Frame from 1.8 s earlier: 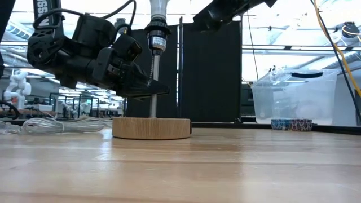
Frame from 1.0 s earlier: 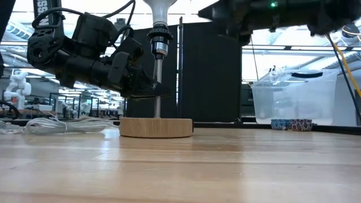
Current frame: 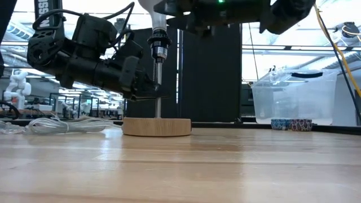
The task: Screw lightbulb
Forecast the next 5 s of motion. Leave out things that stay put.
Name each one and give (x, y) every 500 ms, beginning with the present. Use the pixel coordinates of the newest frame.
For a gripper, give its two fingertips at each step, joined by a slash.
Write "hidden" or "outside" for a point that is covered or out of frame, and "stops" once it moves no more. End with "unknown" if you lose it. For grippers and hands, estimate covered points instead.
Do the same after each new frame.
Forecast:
white light bulb: (159, 9) (160, 9) (158, 8) (158, 7) (162, 4) (167, 1) (167, 1) (161, 1) (160, 4) (161, 7) (159, 8)
lamp with round wooden base: (158, 88) (158, 88) (158, 88) (157, 87) (155, 85) (153, 84) (152, 83) (152, 83) (155, 85) (157, 87) (157, 88)
bundled white power cord: (69, 125) (69, 125) (69, 125) (67, 125) (57, 126) (47, 127) (45, 127) (45, 127) (53, 127) (61, 126) (63, 126)
robot's left gripper: (168, 98)/(168, 98) (168, 99)/(168, 98) (168, 100)/(168, 99) (167, 98)/(167, 98) (164, 95)/(162, 94) (164, 94)/(163, 93) (164, 95)/(163, 94) (164, 95)/(163, 94) (168, 97)/(167, 96) stops
robot's right gripper: (154, 10)/(166, 21) (146, 15)/(158, 24) (145, 18)/(151, 23) (146, 14)/(148, 20) (156, 3)/(152, 9) outside outside outside/(159, 5) (181, 13)/(179, 23) (168, 23)/(175, 28) (148, 21)/(160, 28)

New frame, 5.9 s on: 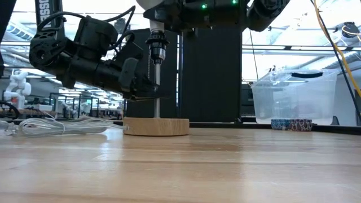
white light bulb: (156, 10) (158, 5) (160, 1) (158, 0) (158, 0) (161, 3) (161, 11) (160, 12) (158, 13) (157, 13) (155, 14)
lamp with round wooden base: (157, 89) (152, 85) (147, 82) (146, 82) (149, 83) (155, 86) (156, 89) stops
bundled white power cord: (66, 126) (54, 127) (42, 127) (39, 127) (44, 127) (54, 127) (65, 126) (66, 126) (68, 126) (69, 126) (71, 126)
robot's left gripper: (168, 100)/(168, 100) (166, 98)/(165, 97) (157, 92)/(155, 91) (157, 98)/(155, 97) (160, 100)/(159, 99) (166, 103)/(166, 103) stops
robot's right gripper: (144, 13)/(151, 19) outside/(142, 8) outside outside outside (166, 0)/(162, 14) (177, 23)/(182, 29) (194, 27)/(201, 38) (164, 19)/(174, 30) (147, 15)/(159, 25) (145, 17)/(152, 23)

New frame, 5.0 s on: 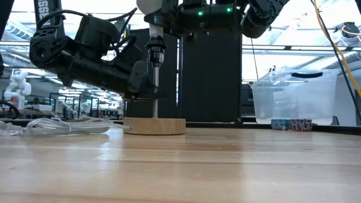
white light bulb: (155, 14) (158, 5) (159, 1) (157, 0) (158, 2) (161, 5) (161, 9) (159, 12) (158, 12) (155, 12) (151, 7)
lamp with round wooden base: (155, 90) (155, 87) (152, 84) (149, 83) (151, 84) (156, 86) (157, 88) (156, 89) (156, 90) (156, 89) (157, 87)
bundled white power cord: (71, 126) (59, 127) (48, 127) (43, 127) (46, 127) (55, 127) (62, 127) (67, 126) (69, 126) (68, 126) (64, 126)
robot's left gripper: (164, 104)/(165, 104) (166, 103)/(166, 103) (158, 103)/(157, 102) (157, 103)/(155, 102) (158, 104)/(157, 103) (166, 104)/(166, 104) stops
robot's right gripper: (145, 17)/(152, 23) (140, 9)/(143, 16) outside/(143, 3) outside/(138, 0) outside/(157, 7) (166, 22)/(168, 29) (175, 13)/(183, 24) (158, 11)/(168, 23) (146, 20)/(156, 29) (147, 22)/(153, 27) (140, 15)/(142, 21)

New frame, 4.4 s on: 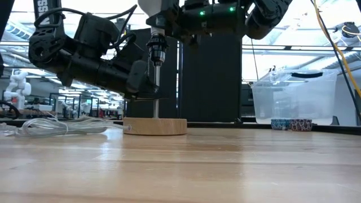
white light bulb: (156, 12) (152, 8) (154, 3) (156, 0) (155, 0) (155, 0) (158, 2) (160, 4) (160, 6) stops
lamp with round wooden base: (156, 90) (157, 87) (152, 84) (148, 83) (148, 82) (148, 82) (154, 84) (157, 86) stops
bundled white power cord: (69, 126) (65, 126) (51, 127) (42, 127) (41, 127) (41, 127) (49, 127) (55, 127) (59, 127) (61, 127) (63, 127)
robot's left gripper: (165, 104)/(165, 104) (167, 103)/(167, 103) (160, 101)/(159, 100) (155, 100)/(153, 99) (157, 102)/(156, 101) (160, 103)/(159, 102) (166, 103)/(165, 102) (168, 102)/(168, 102) stops
robot's right gripper: (148, 22)/(154, 28) (140, 16)/(144, 22) (146, 4)/(144, 11) outside outside (168, 1)/(161, 13) (184, 38)/(181, 45) (201, 62)/(204, 69) (183, 18)/(186, 29) (173, 8)/(179, 21) (165, 14)/(172, 27)

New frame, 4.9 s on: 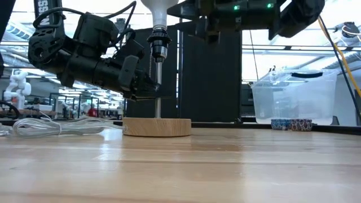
white light bulb: (160, 8) (159, 8) (158, 8) (159, 4) (160, 1) (169, 1) (180, 2) (200, 31) (219, 72) (226, 102) (226, 113)
bundled white power cord: (63, 127) (63, 127) (63, 127) (57, 127) (51, 127) stops
robot's left gripper: (168, 101)/(168, 101) (168, 101)/(168, 101) (168, 102)/(168, 101) (167, 100)/(166, 100) (163, 101)/(162, 100) (164, 103)/(163, 103) (165, 102)/(164, 101) (167, 96)/(166, 94) (160, 87)/(158, 85) (138, 74)/(137, 72) (114, 51)/(113, 50)
robot's right gripper: (167, 12)/(174, 26) (147, 14)/(157, 26) (145, 15)/(150, 22) (146, 10)/(146, 17) outside/(147, 7) outside outside/(170, 2) (205, 46)/(202, 49) (222, 89)/(220, 90) (232, 120)/(232, 121) (230, 132)/(230, 133)

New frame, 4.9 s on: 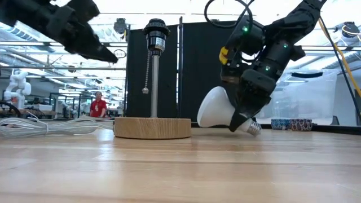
white light bulb: (226, 112) (226, 116) (225, 117) (225, 117) (225, 117) (221, 117) stops
robot's left gripper: (119, 59)/(117, 58) (102, 47)/(100, 45) (92, 53)/(89, 51) (88, 47)/(83, 44) (87, 47)/(83, 44) (87, 48)/(83, 44) (87, 48)/(83, 44) (88, 48)/(83, 45) (89, 48)/(84, 45) (89, 48)/(85, 46) (91, 49)/(87, 47)
robot's right gripper: (230, 129)/(230, 131) (229, 134)/(230, 135) (229, 134)/(230, 135) (229, 134)/(229, 135) (227, 132)/(227, 133) (218, 85)/(215, 91) (234, 48)/(234, 48) (270, 42)/(270, 42) (280, 52)/(280, 52) (287, 50)/(287, 50) (287, 50)/(287, 50)

